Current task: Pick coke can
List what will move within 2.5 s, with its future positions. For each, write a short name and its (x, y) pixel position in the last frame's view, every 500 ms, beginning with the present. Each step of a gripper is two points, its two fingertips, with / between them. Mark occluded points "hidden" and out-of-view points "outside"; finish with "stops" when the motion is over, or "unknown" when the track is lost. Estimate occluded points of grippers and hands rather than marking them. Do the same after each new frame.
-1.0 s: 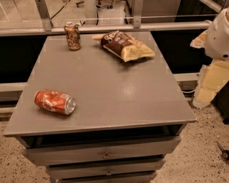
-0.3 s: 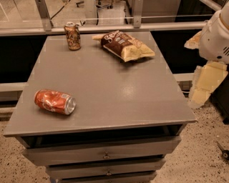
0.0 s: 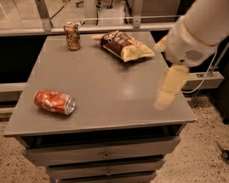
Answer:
robot gripper: (160, 108)/(155, 49) (121, 112)/(119, 53) (83, 121)/(83, 63) (58, 124)/(64, 71) (45, 124)/(54, 76) (50, 112)/(56, 88)

